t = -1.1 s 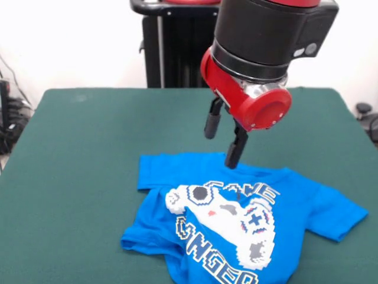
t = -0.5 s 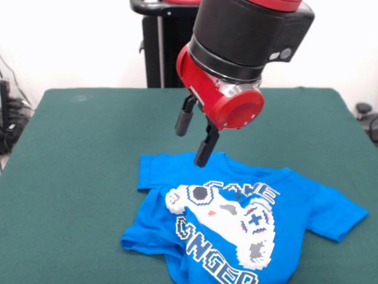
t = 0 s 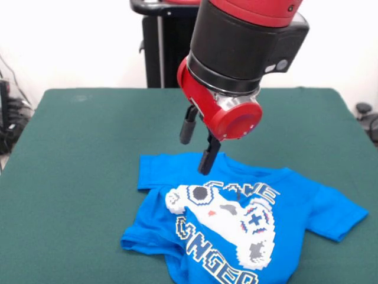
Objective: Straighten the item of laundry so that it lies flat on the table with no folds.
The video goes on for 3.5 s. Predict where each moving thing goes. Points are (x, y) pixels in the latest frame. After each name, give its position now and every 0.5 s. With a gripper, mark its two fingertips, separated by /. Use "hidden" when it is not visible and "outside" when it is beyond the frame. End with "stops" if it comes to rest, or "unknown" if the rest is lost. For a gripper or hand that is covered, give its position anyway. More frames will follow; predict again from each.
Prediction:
gripper: (198, 169)/(184, 146) (212, 170)/(199, 148) (221, 168)/(207, 147) (214, 195)/(198, 177) (214, 226)/(199, 209) (214, 226)/(199, 209) (225, 212)/(209, 197) (234, 200)/(217, 185)

